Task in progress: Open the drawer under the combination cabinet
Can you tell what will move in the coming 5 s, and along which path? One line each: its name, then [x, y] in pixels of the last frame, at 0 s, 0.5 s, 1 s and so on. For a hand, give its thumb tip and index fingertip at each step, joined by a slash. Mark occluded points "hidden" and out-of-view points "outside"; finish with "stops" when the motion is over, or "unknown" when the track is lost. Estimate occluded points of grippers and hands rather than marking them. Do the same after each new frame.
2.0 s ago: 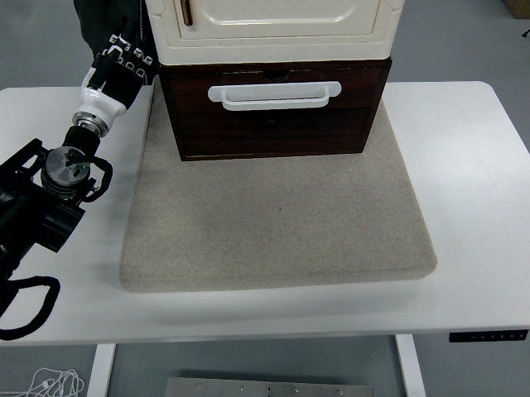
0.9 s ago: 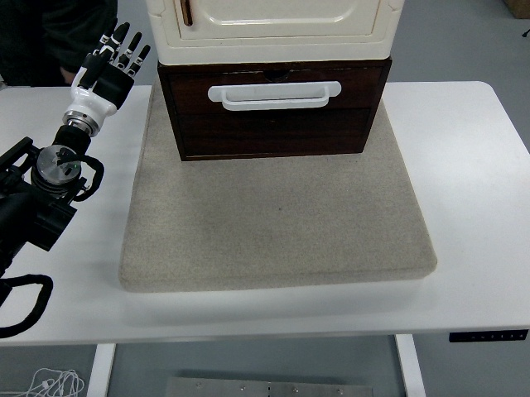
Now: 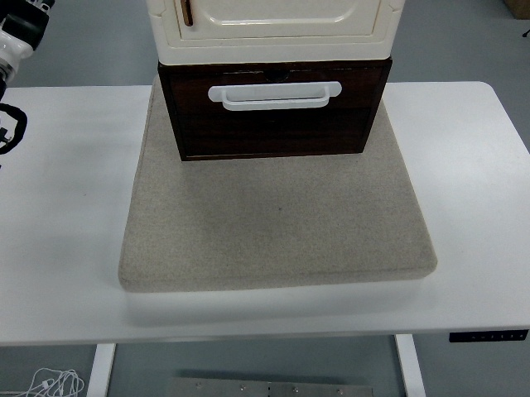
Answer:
black and white robot hand: outside outside outside outside outside [308, 146]/[358, 69] [290, 156]/[330, 91] [283, 147]/[311, 86] [268, 135]/[289, 74] [281, 136]/[301, 77] [281, 143]/[301, 87]

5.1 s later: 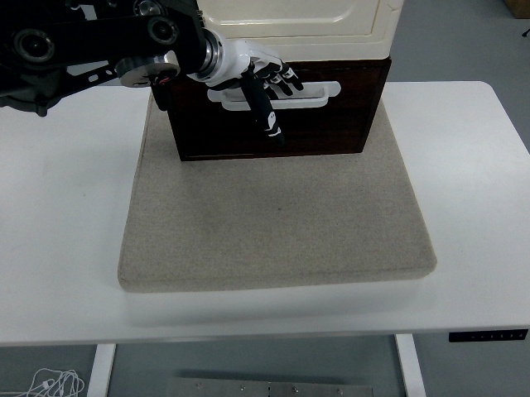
dark wooden drawer with white handle: [274, 92] [274, 92] [275, 94] [276, 98] [277, 102] [280, 108] [280, 111] [281, 114] stops
black and white robot hand: [282, 144]/[301, 88] [282, 149]/[301, 96] [286, 155]/[307, 102] [284, 159]/[311, 108] [290, 164]/[321, 114] [295, 171]/[330, 120] [299, 174]/[338, 125] [300, 180]/[342, 131] [305, 185]/[350, 137] [330, 163]/[380, 109] [386, 101]/[444, 28]

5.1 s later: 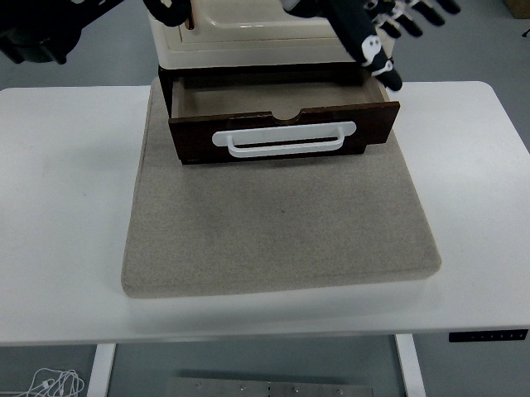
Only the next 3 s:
robot's left hand: [421, 40] outside outside outside outside outside outside

